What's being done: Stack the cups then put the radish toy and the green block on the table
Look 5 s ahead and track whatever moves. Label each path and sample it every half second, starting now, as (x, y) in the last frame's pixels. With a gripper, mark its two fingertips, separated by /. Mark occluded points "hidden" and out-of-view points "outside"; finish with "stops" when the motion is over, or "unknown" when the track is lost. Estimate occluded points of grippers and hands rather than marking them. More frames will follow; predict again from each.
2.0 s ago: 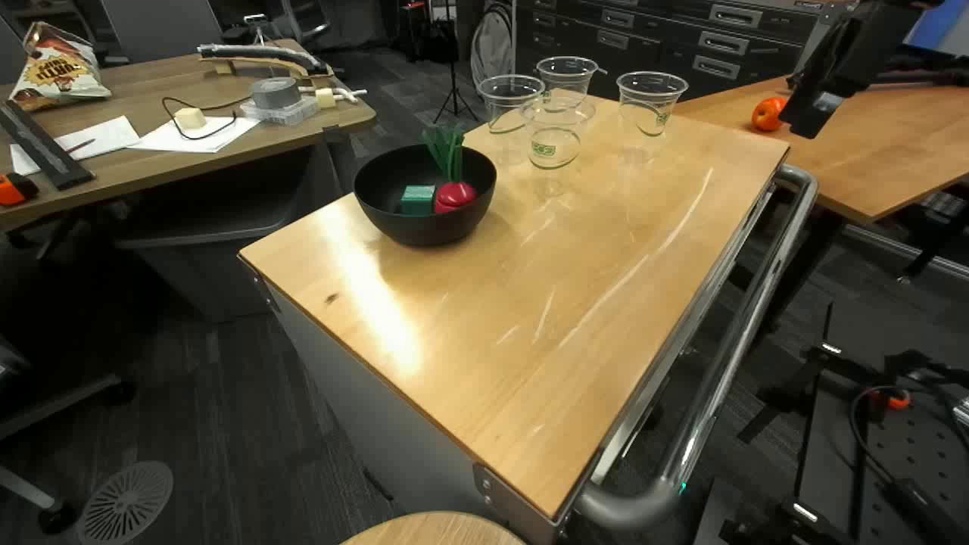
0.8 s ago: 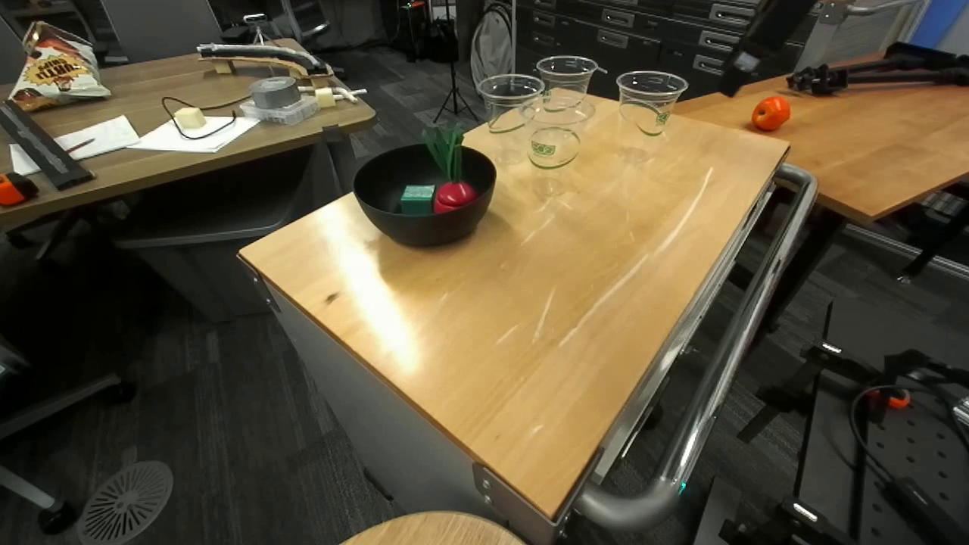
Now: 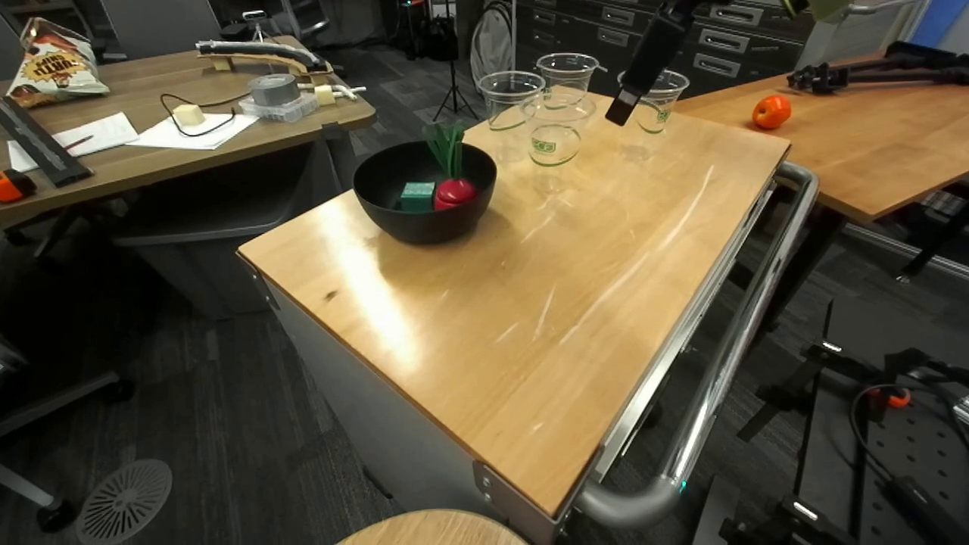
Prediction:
gripper: (631, 96)/(614, 126) (631, 97)/(614, 127) (631, 97)/(614, 127) (648, 109)/(633, 140) (646, 49)/(626, 74) (616, 36)/(587, 59) (605, 15)/(577, 35) (594, 39)/(565, 56) (599, 80)/(571, 98) (592, 107)/(568, 125) (579, 122)/(571, 129)

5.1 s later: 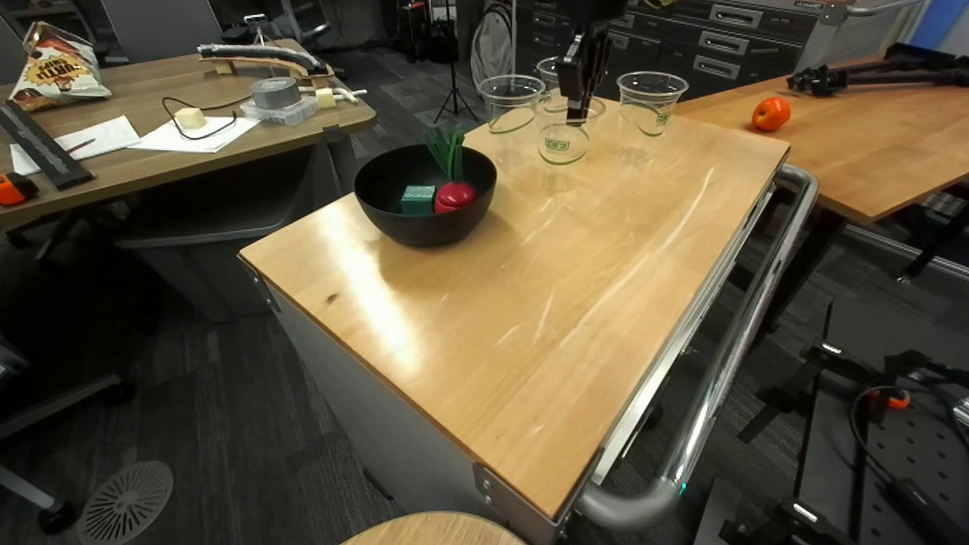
clear plastic cup: (565, 135) (572, 71) (529, 17) (513, 4) (517, 4) (518, 24) (518, 36) (512, 74) (510, 109) stops
gripper: (578, 123)/(574, 126) (588, 69)/(587, 70) outside outside outside outside (535, 19)/(533, 19) (532, 25)/(525, 28) outside outside/(537, 3) outside/(536, 1)

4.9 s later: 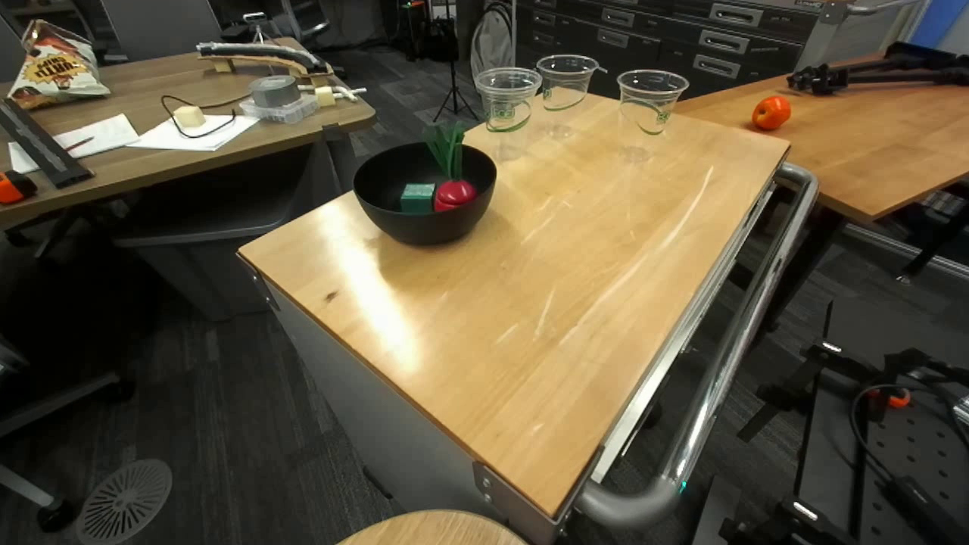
gripper: outside/(536, 1) outside/(536, 2) outside outside outside (604, 8)/(574, 3) (586, 34)/(554, 33) (594, 52)/(563, 53) (599, 61)/(570, 64) (587, 88)/(574, 91) (582, 78)/(581, 79)

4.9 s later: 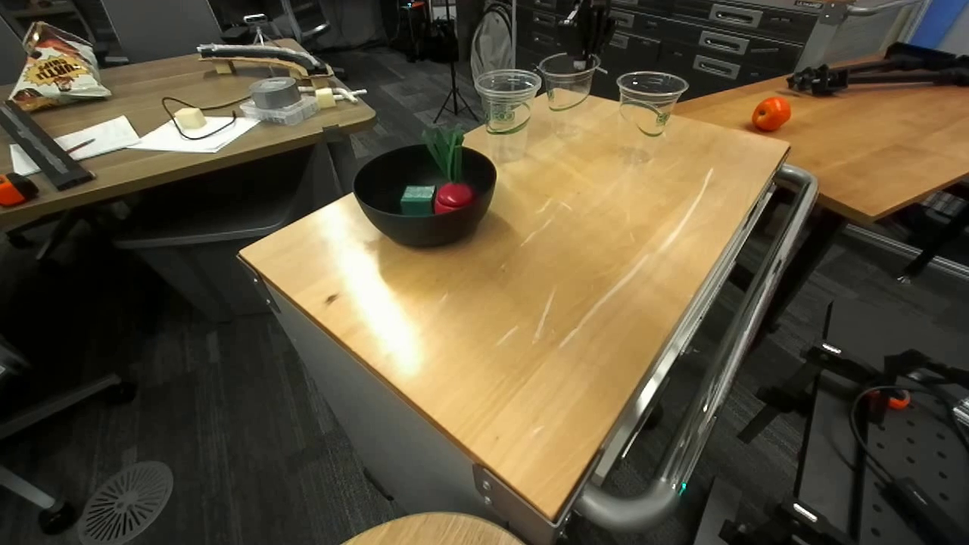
clear plastic cup: (568, 91) (546, 63) (525, 35) (514, 47) (511, 84) (509, 104) stops
gripper: (582, 86)/(581, 87) (582, 21)/(581, 21) outside (529, 34)/(528, 34) (541, 23)/(522, 21) outside outside outside (679, 35)/(661, 40) (690, 93)/(675, 99) (663, 104)/(656, 106)

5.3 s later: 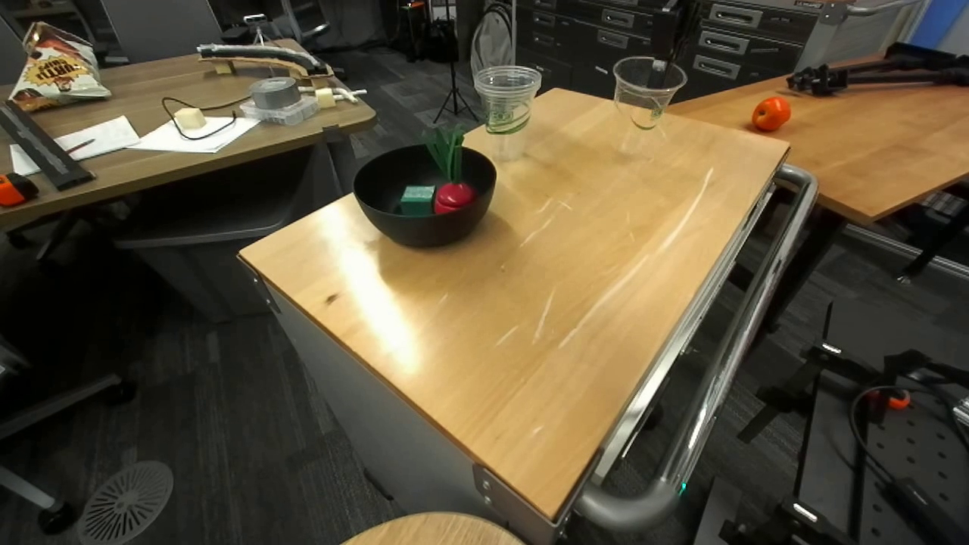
clear plastic cup: (642, 101) (622, 21) (554, 4) (528, 19) (527, 33) (522, 43) (509, 97) stops
gripper: (655, 91)/(654, 91) outside outside outside (544, 2)/(542, 2) (539, 16)/(538, 16) (533, 20)/(524, 20) outside outside outside outside

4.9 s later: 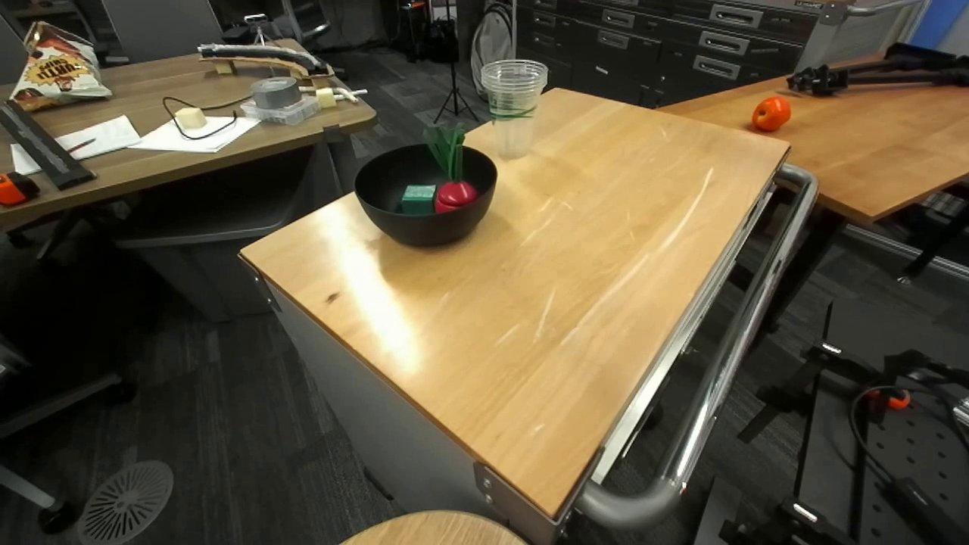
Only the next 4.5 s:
red radish toy with green leaves: (451, 182) (451, 182) (451, 182) (451, 182) (451, 183) (450, 185) (451, 185) (452, 185) (451, 181) (501, 145)
gripper: outside outside (445, 38)/(444, 62) (462, 114)/(464, 142) (471, 153)/(472, 163) (462, 152)/(463, 169) (453, 141)/(455, 173) (457, 162)/(458, 179) (455, 165)/(455, 166) (500, 117)/(501, 119)

